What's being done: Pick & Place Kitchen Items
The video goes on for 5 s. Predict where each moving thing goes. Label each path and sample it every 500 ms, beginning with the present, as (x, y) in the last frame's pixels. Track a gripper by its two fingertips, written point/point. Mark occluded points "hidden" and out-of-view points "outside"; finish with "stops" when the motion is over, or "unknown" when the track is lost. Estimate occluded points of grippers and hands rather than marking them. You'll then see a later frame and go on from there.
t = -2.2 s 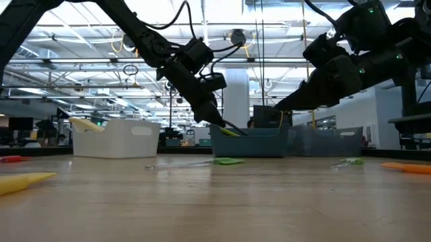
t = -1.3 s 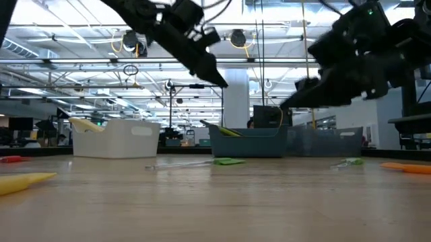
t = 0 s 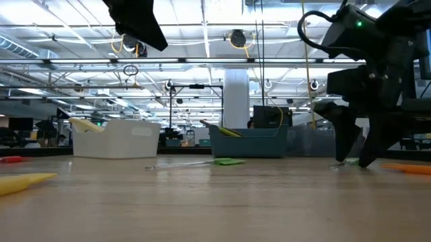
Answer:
green spatula with clear handle: (348, 163) (348, 163) (353, 163) (339, 163) (340, 163) (338, 163) (332, 162) (317, 146) (296, 109) (302, 107) (320, 128)
robot's right gripper: (358, 171)/(339, 166) (383, 190)/(363, 187) (355, 184)/(355, 184) (331, 167)/(330, 167) (362, 158)/(351, 158) (384, 175)/(372, 173) (391, 189)/(385, 187) (358, 163)/(353, 161) (320, 117)/(318, 115) (320, 110)/(318, 107) (336, 134)/(334, 132)

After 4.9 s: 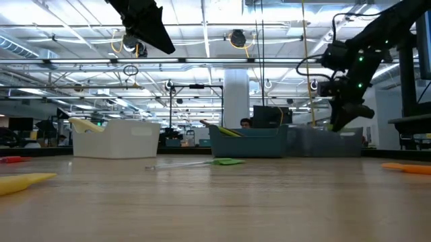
green spatula with clear handle: (319, 126) (324, 147) (325, 152) stops
red spatula with clear handle: (5, 160) (5, 160) (5, 160) (5, 160) (5, 160) (5, 160) (5, 160) (5, 160) (13, 160) (29, 161) (45, 162)
robot's left gripper: (172, 52)/(174, 51) (171, 52)/(174, 51) (171, 52)/(173, 50) (171, 52)/(173, 50) (171, 52)/(174, 50) (167, 60)/(170, 57) (127, 87)/(132, 84) (39, 134)/(58, 136) outside/(2, 153) outside/(0, 174) (19, 167)/(20, 167)
robot's right gripper: (335, 131)/(333, 129) (341, 143)/(339, 138) (335, 139)/(333, 133) (316, 109)/(318, 104) (301, 84)/(302, 90) (326, 99)/(320, 105) (323, 105)/(316, 113) (324, 106)/(317, 112) (321, 107)/(314, 113) (324, 105)/(318, 113) (321, 100)/(315, 107)

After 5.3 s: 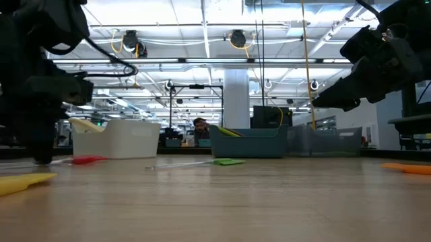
red spatula with clear handle: (54, 162) (71, 163) (71, 163) (71, 163) (73, 159) (71, 164) (75, 165) (75, 164) (74, 164) (79, 164) (73, 161)
robot's left gripper: (44, 163)/(45, 163) (77, 153)/(78, 153) (109, 144)/(112, 143) (106, 169)/(109, 172) (125, 160)/(125, 160) (121, 161)/(122, 161) (122, 145)/(126, 145) (104, 161)/(115, 161) (99, 165)/(117, 164) (93, 160)/(111, 159) (94, 165)/(108, 165)
robot's right gripper: (320, 98)/(314, 105) (320, 96)/(314, 103) (320, 96)/(313, 103) (320, 96)/(313, 103) (319, 95)/(313, 102) (319, 94)/(313, 101) (318, 90)/(312, 98) stops

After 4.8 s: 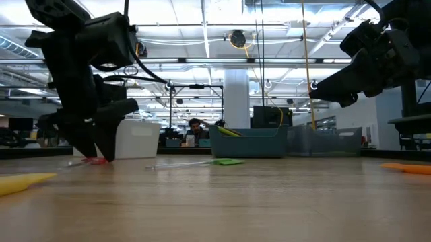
red spatula with clear handle: (82, 163) (59, 158) (96, 130) (149, 96) (191, 69) (191, 69) (191, 69) (222, 77) (264, 88) (309, 107) (319, 131)
robot's left gripper: (96, 164)/(111, 164) (101, 165)/(107, 165) (144, 142)/(144, 142) (212, 47)/(212, 46) (215, 32)/(215, 32) (215, 34)/(215, 34) (215, 34)/(215, 33) (212, 51)/(214, 46) (206, 72)/(210, 65) stops
robot's right gripper: (317, 89)/(311, 97) (317, 89)/(311, 97) (316, 86)/(310, 95) (288, 58)/(284, 70) (216, 54)/(220, 65) (201, 48)/(202, 61) (202, 48)/(202, 51) (205, 60)/(205, 61) (263, 72)/(264, 71) (306, 99)/(307, 98) (313, 128)/(314, 127)

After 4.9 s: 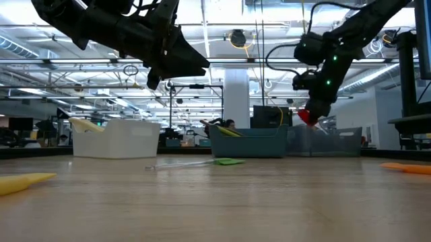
red spatula with clear handle: (318, 127) (326, 145) hidden hidden hidden hidden hidden hidden hidden hidden hidden
green spatula with clear handle: (198, 163) (198, 163) (198, 163) (198, 163) (198, 163) (197, 163) (202, 147) (217, 109) (233, 70) (237, 59) (235, 60)
robot's left gripper: (206, 72)/(209, 65) (206, 72)/(209, 65) (205, 73)/(208, 66) (204, 93)/(208, 85) (230, 121)/(241, 114) (228, 164)/(241, 164) (224, 169)/(227, 170) (234, 132)/(235, 131) (266, 45)/(267, 44) (270, 29)/(272, 27) (269, 36)/(271, 34)
robot's right gripper: (312, 123)/(312, 122) (316, 136)/(317, 134) (312, 124)/(316, 120) (289, 96)/(291, 97) (270, 86)/(271, 88) (272, 91)/(273, 93) (272, 91)/(273, 93) (274, 104)/(276, 107) (279, 56)/(276, 64) (250, 51)/(250, 62) (248, 48)/(248, 58)

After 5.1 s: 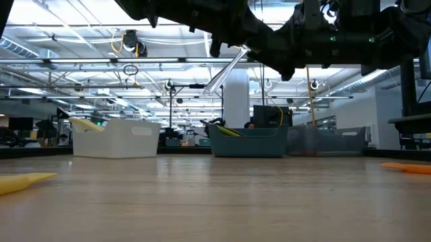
green spatula with clear handle: (235, 61) (237, 67) (241, 83) (243, 94) (241, 87) (240, 82) (240, 77) stops
robot's left gripper: (270, 35)/(271, 33) (268, 40)/(270, 38) (254, 64)/(262, 59) (238, 88)/(246, 84) (226, 98)/(233, 97) (236, 91)/(242, 90) (239, 91)/(240, 91) (240, 90)/(240, 90) (240, 90)/(240, 90) (246, 84)/(246, 84) (246, 85)/(247, 84)
robot's right gripper: (248, 49)/(248, 58) (248, 53)/(248, 54) (248, 66)/(248, 68) (250, 84)/(250, 85) (248, 75)/(248, 76) (248, 62)/(248, 63) (249, 62)/(248, 65) (249, 42)/(248, 48) (249, 44)/(249, 44) (248, 52)/(248, 52) (248, 54)/(248, 54)

